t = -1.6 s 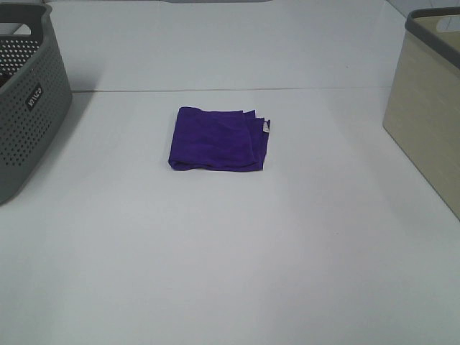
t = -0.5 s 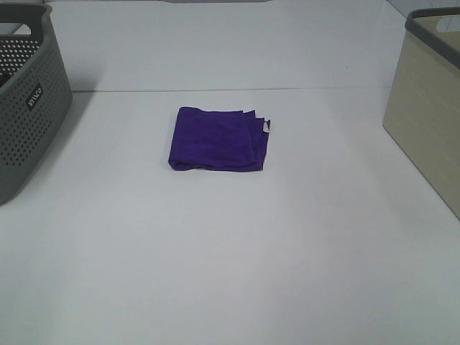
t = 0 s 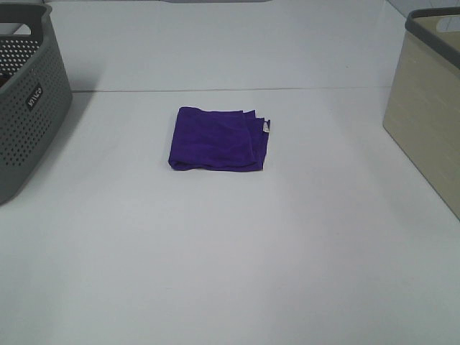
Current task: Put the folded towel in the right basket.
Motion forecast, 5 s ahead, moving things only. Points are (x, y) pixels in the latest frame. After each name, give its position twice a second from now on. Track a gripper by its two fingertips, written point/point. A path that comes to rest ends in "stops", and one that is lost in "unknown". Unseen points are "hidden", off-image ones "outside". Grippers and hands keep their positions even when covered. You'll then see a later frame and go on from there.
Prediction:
black robot gripper: outside outside outside outside outside outside (430, 164)/(459, 198) (368, 114)/(425, 145) (302, 95)/(349, 124) (270, 105)/(314, 127) (243, 119)/(286, 135)

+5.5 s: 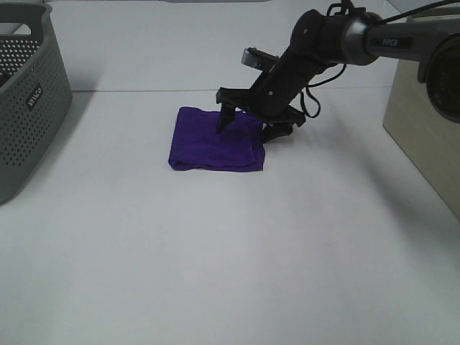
folded purple towel: (218, 139) (180, 143) (166, 153) (237, 80) (362, 18) (444, 2) hidden hidden hidden hidden hidden
black robot gripper: (218, 132)/(260, 142) (184, 141)/(216, 146) (191, 159)/(199, 158) (227, 55)/(233, 55) outside outside outside outside outside outside outside

